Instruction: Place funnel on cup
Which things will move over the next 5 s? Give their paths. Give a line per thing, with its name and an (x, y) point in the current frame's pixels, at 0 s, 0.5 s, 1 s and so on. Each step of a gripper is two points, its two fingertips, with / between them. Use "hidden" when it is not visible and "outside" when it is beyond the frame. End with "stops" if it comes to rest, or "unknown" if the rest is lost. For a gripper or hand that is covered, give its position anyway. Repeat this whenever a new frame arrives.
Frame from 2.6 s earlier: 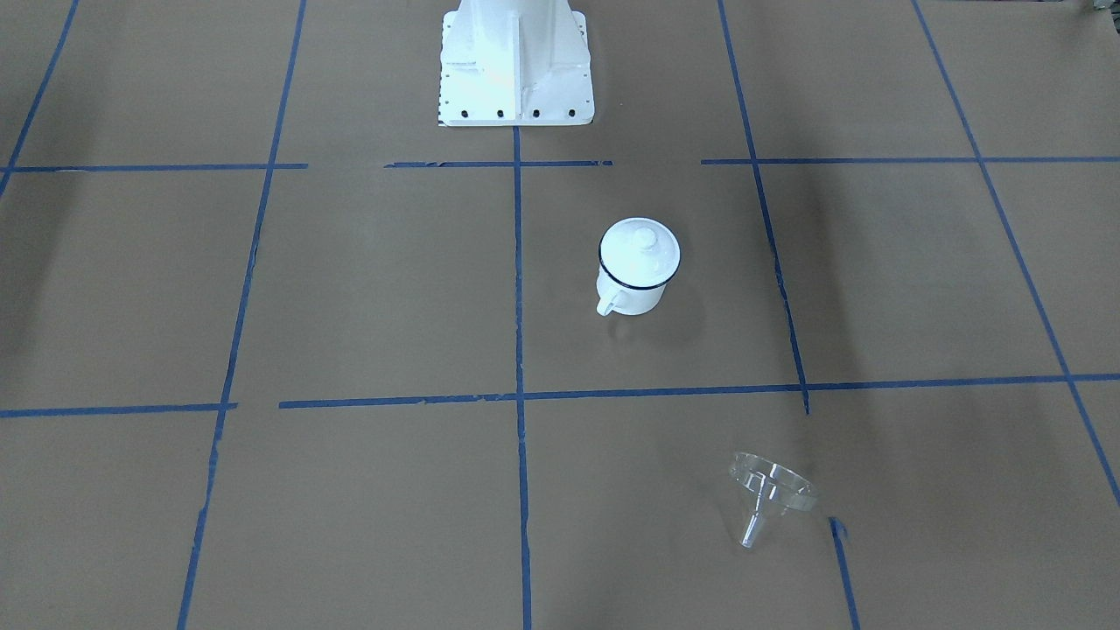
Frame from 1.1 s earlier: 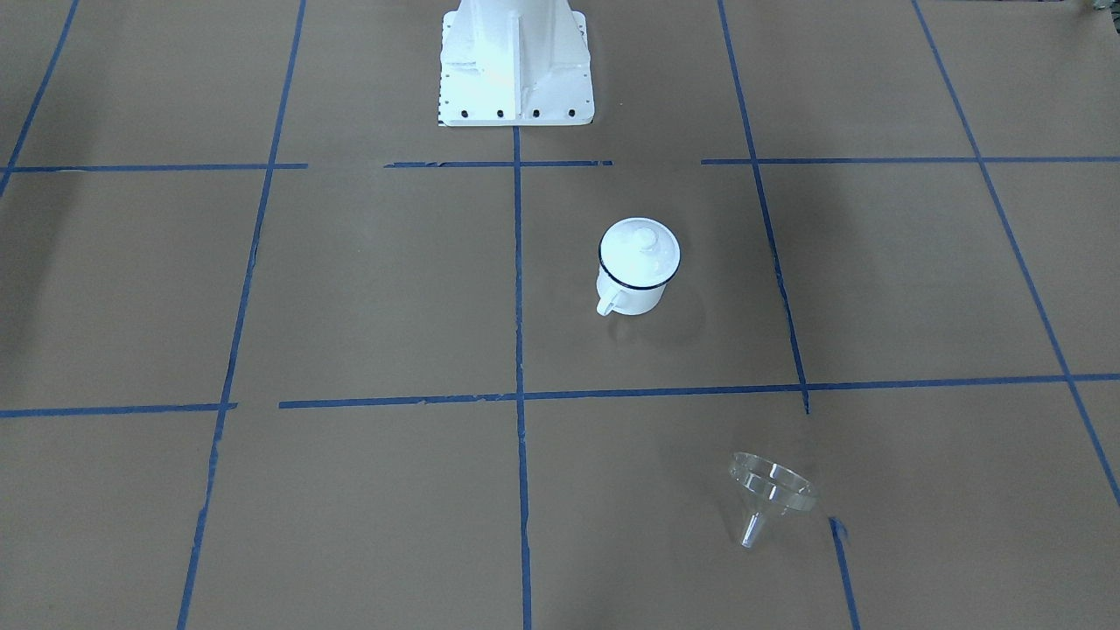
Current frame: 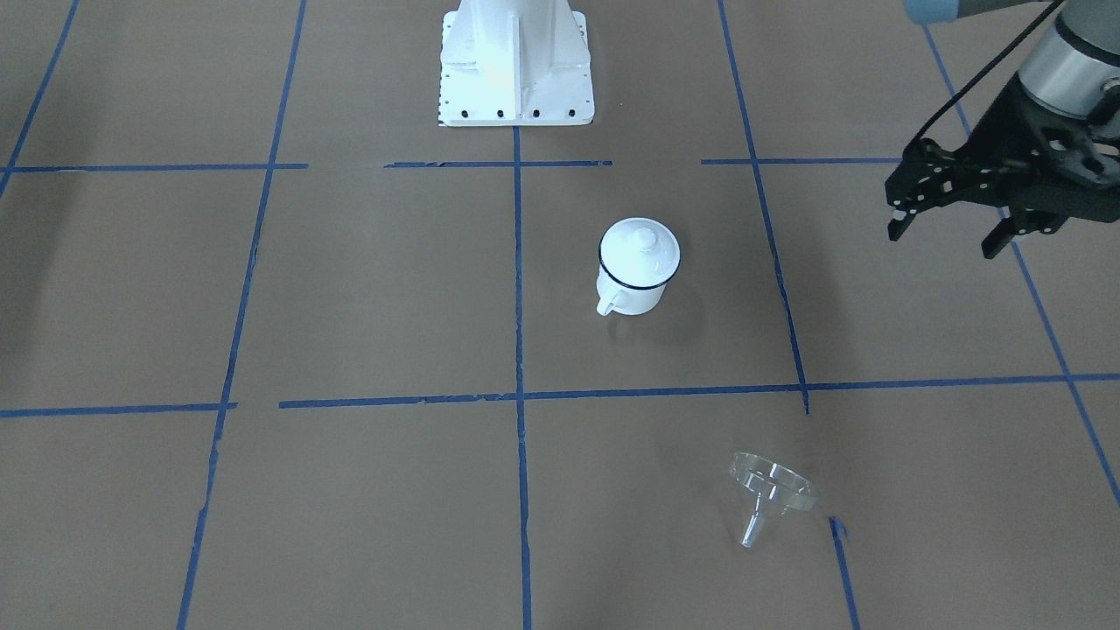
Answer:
white round lid: (639, 250) (639, 250) (639, 250) (639, 250) (639, 250) (639, 250) (639, 250) (646, 250) (682, 247) (718, 244) (752, 243)
robot's left gripper: (978, 253)/(892, 236) (837, 248)/(760, 233) (730, 228)/(661, 224) (689, 234)/(624, 234) (674, 236)/(621, 236) (666, 242)/(625, 241) (661, 246)/(627, 245) (655, 243)/(630, 243) (667, 227)/(641, 226) (735, 229)/(707, 227) (773, 232)/(747, 230)

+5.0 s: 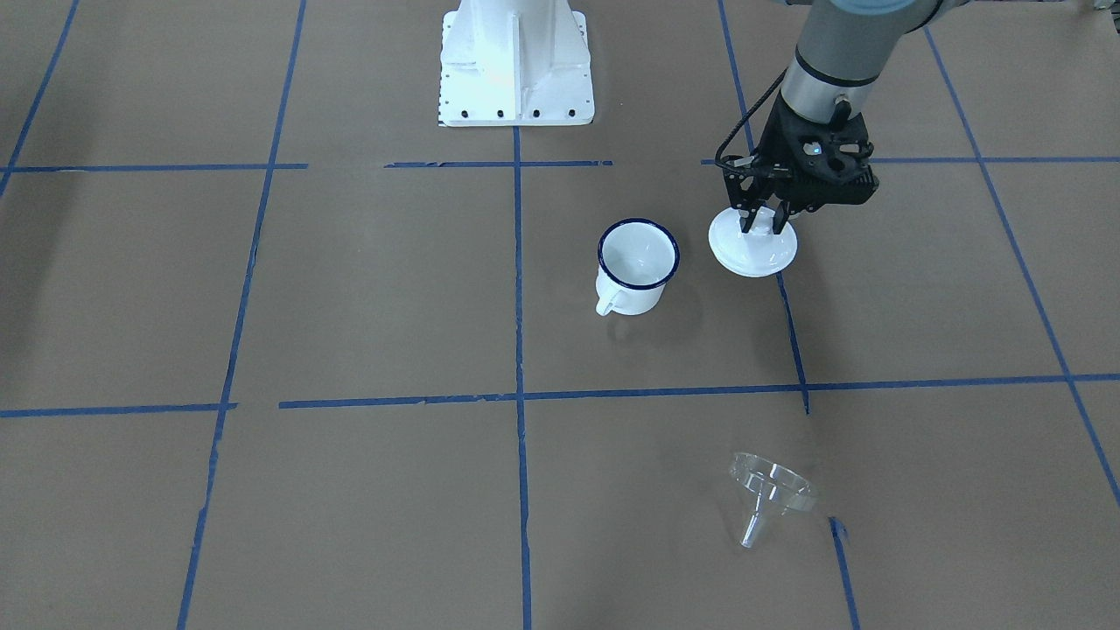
white round lid: (753, 241) (743, 264) (739, 282) (744, 287) stops
robot's left gripper: (772, 231)/(745, 229) (766, 258)/(742, 257) (755, 276)/(733, 276) (761, 283)/(739, 282) (770, 282)/(734, 281) (783, 280)/(722, 276) (769, 309)/(709, 315) (781, 381)/(728, 390) (788, 420)/(750, 435) (774, 441)/(747, 461) (767, 462)/(740, 486)

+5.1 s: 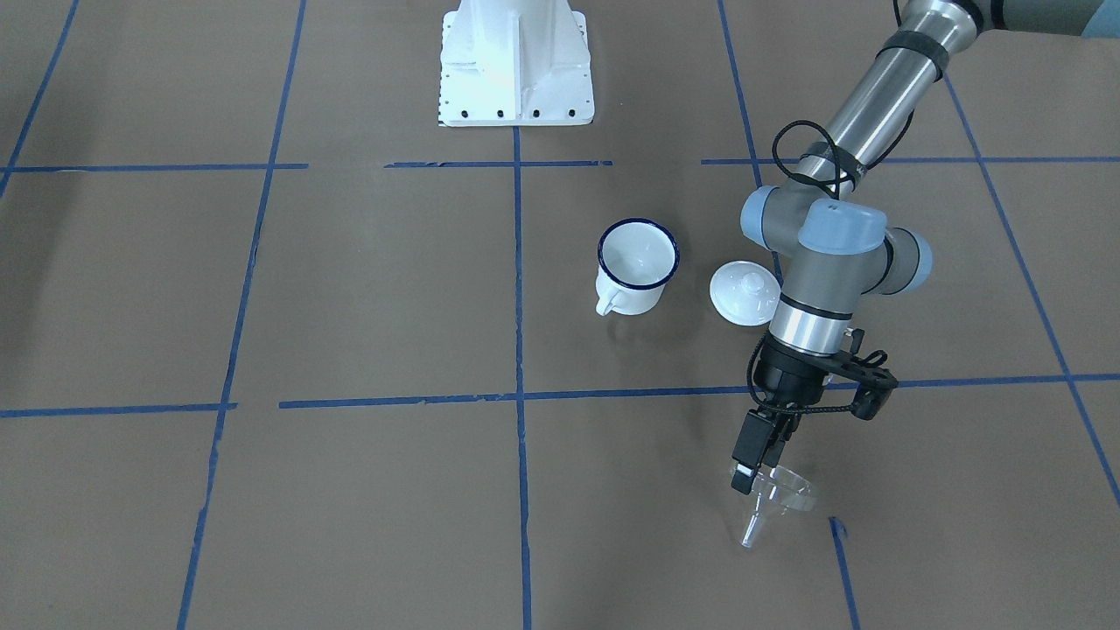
clear funnel: (770, 490) (776, 486) (786, 470) (798, 445) (800, 402) (778, 323) (756, 244) (717, 203) (688, 199) (668, 210) (649, 221)
robot's left gripper: (766, 466)/(741, 490) (767, 488)/(755, 499) (778, 505)/(776, 507) (796, 499)/(795, 500) (788, 397)/(785, 398) (798, 297)/(794, 297) (725, 242)/(720, 243) (664, 202)/(660, 202) (638, 201)/(634, 202) (622, 230)/(618, 229) (608, 222)/(604, 222)

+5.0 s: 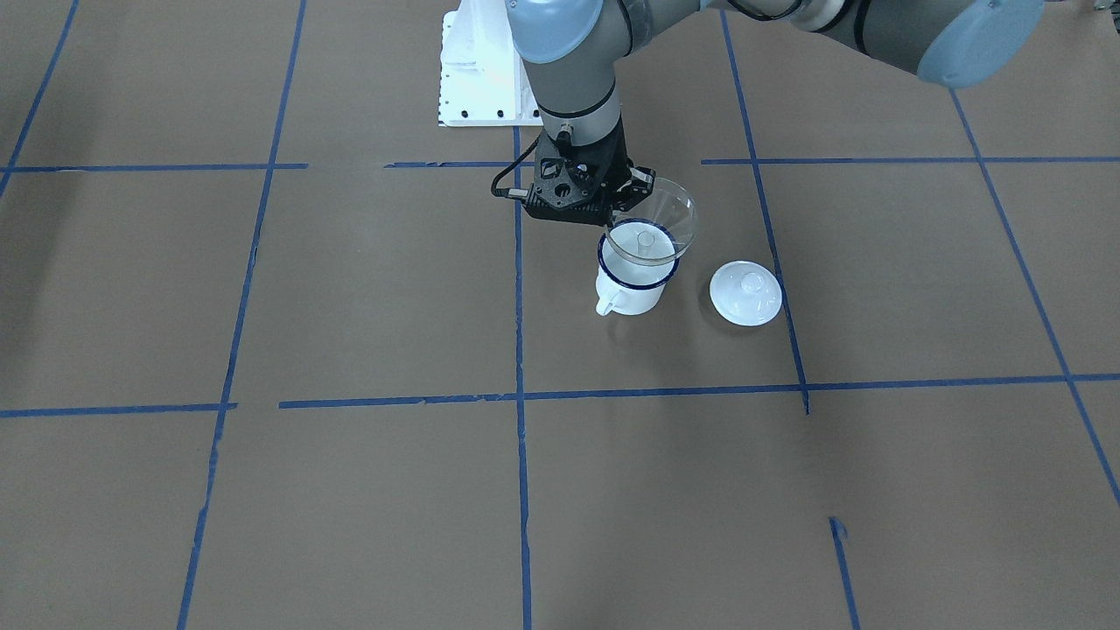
clear funnel: (649, 220) (646, 230) (643, 240) stops
robot's left gripper: (609, 223)/(605, 222) (605, 226)/(601, 225) (620, 232)/(593, 227) (649, 210)/(582, 195) (714, 229)/(634, 209) (911, 278)/(830, 252) (1115, 282)/(1032, 263) outside outside outside/(1117, 213) outside

